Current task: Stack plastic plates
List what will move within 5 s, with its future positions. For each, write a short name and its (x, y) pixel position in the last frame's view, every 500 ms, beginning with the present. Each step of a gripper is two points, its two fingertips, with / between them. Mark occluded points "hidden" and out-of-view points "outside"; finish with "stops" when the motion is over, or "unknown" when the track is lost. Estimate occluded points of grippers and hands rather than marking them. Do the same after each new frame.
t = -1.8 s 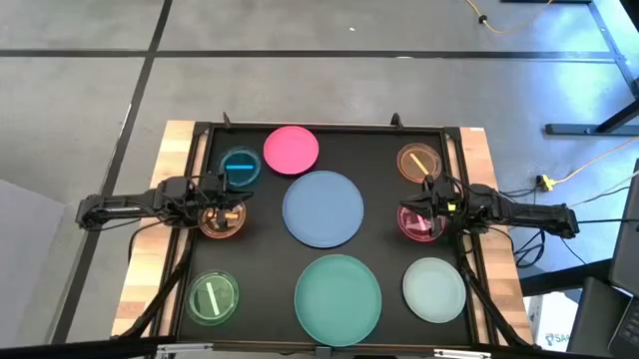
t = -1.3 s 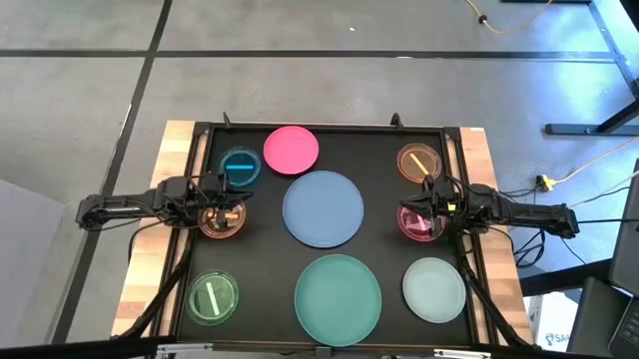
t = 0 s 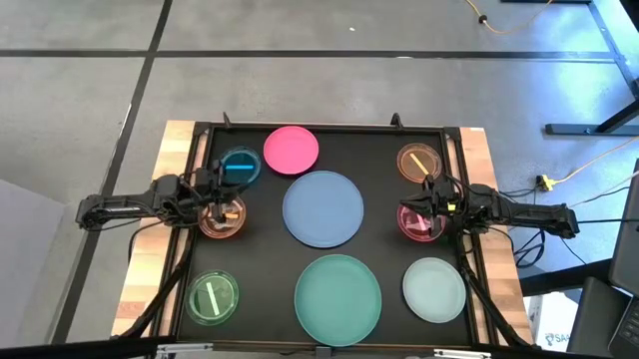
large teal plate: (337, 300) (337, 300) (337, 300) (337, 300) (337, 300) (337, 300) (337, 300) (337, 300) (335, 300) (337, 267) (339, 225)
left gripper: (248, 183)/(248, 186) (259, 190)/(259, 193) (289, 206)/(289, 209) (318, 241)/(316, 246) (316, 256)/(309, 264) (310, 267)/(302, 277) (310, 271)/(301, 279) (309, 273)/(305, 276) (308, 272)/(305, 275) (312, 240)/(309, 243) (318, 200)/(315, 203)
right gripper: (399, 201)/(399, 203) (399, 193)/(399, 196) (402, 190)/(402, 193) (405, 189)/(405, 192) (406, 190)/(406, 193) (403, 201)/(403, 204) (402, 201)/(402, 204) (402, 191)/(402, 194) (402, 191)/(402, 194) (403, 188)/(402, 191) (403, 184)/(402, 187)

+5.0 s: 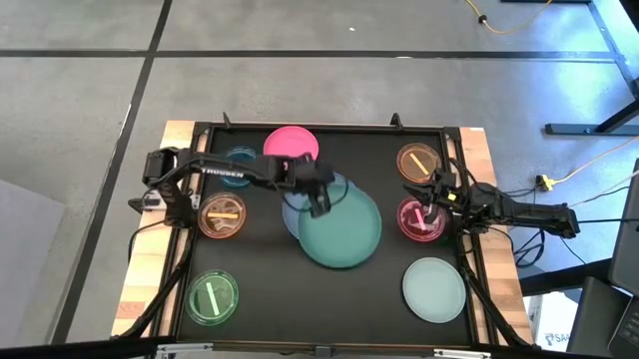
large teal plate: (339, 225) (323, 210) stops
left gripper: (318, 200)/(315, 203) (307, 186)/(304, 189) (306, 190)/(303, 193) (308, 189)/(301, 195) (308, 183)/(297, 194) (300, 169)/(292, 185) (286, 163)/(283, 182) (282, 163)/(281, 179) (281, 164)/(280, 176) (279, 165)/(279, 171) (286, 165)/(286, 169)

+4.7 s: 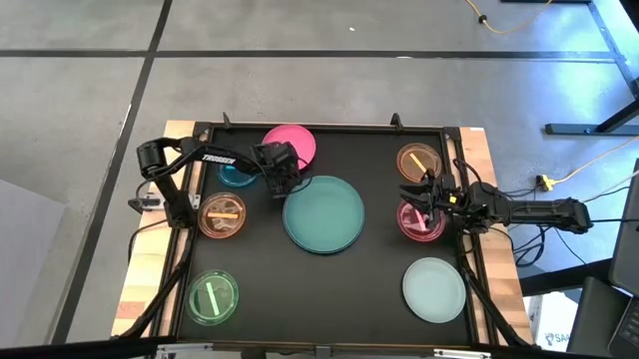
opaque pink plate: (289, 148) (302, 148) (325, 170) (324, 185) (322, 200) (321, 208) stops
left gripper: (279, 165)/(279, 169) (291, 166)/(291, 169) (309, 187)/(308, 191) (309, 202)/(308, 208) (309, 217)/(308, 225) (310, 229)/(308, 239) (312, 238)/(309, 248) (315, 246)/(310, 257) (316, 244)/(313, 256) stops
right gripper: (399, 185)/(398, 194) (400, 184)/(400, 193) (401, 185)/(401, 194) (401, 185)/(400, 194) (400, 184)/(399, 194) (394, 190)/(394, 202) (381, 208)/(384, 224) (367, 225)/(373, 246) (408, 253)/(419, 268) (422, 262)/(433, 273) (425, 266)/(433, 273)

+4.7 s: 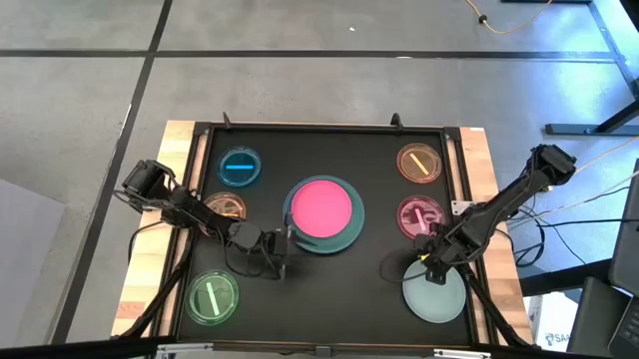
pale mint plate: (434, 290) (423, 290) (410, 289) (375, 259) (346, 228) (325, 206) stops
left gripper: (318, 244)/(316, 254) (318, 244)/(316, 254) (319, 240)/(317, 252) (319, 238)/(317, 251) (318, 244)/(316, 256) (317, 249)/(315, 260) (311, 249)/(309, 261) (292, 256)/(287, 268) (252, 279)/(242, 293) (238, 287)/(227, 302) (229, 295)/(219, 309)
right gripper: (423, 264)/(434, 274) (426, 267)/(432, 272) (423, 269)/(426, 272) (395, 244)/(398, 248) (369, 218)/(371, 222) (349, 198)/(350, 203) (344, 192)/(344, 203) (339, 176)/(336, 187) (337, 174)/(336, 188) (336, 168)/(333, 187) (332, 172)/(329, 189)

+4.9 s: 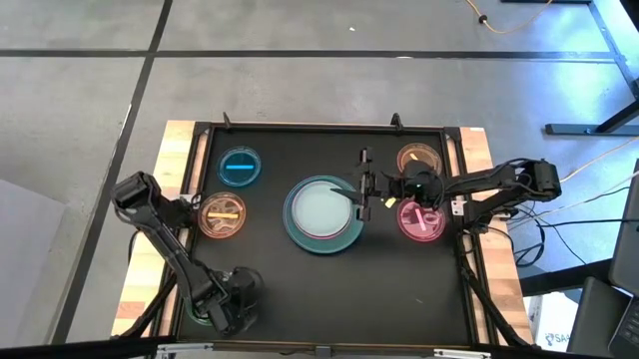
translucent green plate: (213, 297) (214, 296) (215, 295) (247, 274) (283, 249) (308, 222) (322, 209) stops
left gripper: (230, 294)/(220, 309) (224, 299)/(218, 309) (219, 304)/(216, 308) (239, 291)/(237, 294) (270, 264)/(268, 267) (294, 236)/(293, 239) (298, 224)/(295, 229) (274, 229)/(266, 238) (251, 232)/(239, 244) (230, 225)/(219, 238) (225, 223)/(218, 233)
right gripper: (332, 172)/(329, 189) (332, 172)/(329, 189) (332, 173)/(329, 189) (330, 179)/(329, 195) (334, 192)/(334, 208) (352, 199)/(349, 214) (360, 198)/(355, 212) (354, 195)/(350, 207) (348, 191)/(345, 203) stops

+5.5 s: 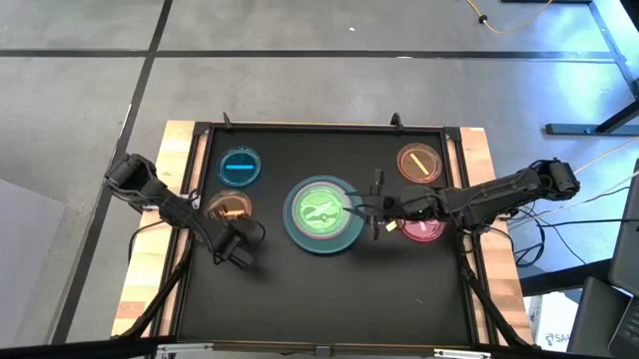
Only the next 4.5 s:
translucent orange plate: (229, 211) (264, 208) (290, 207) (316, 205) stops
left gripper: (221, 225)/(218, 228) (251, 222)/(249, 225) (276, 219)/(274, 222) (301, 215)/(300, 218) (301, 212)/(300, 218) (302, 212)/(300, 224) (280, 196)/(278, 209) (258, 179)/(257, 193) (247, 175)/(247, 183) (249, 180)/(250, 183)
right gripper: (344, 193)/(342, 208) (344, 193)/(342, 207) (355, 200)/(351, 213) (365, 206)/(359, 219) (366, 208)/(360, 221) (366, 211)/(360, 224) (366, 212)/(361, 225) (366, 212)/(361, 225) (366, 212)/(361, 225) (367, 203)/(361, 216)

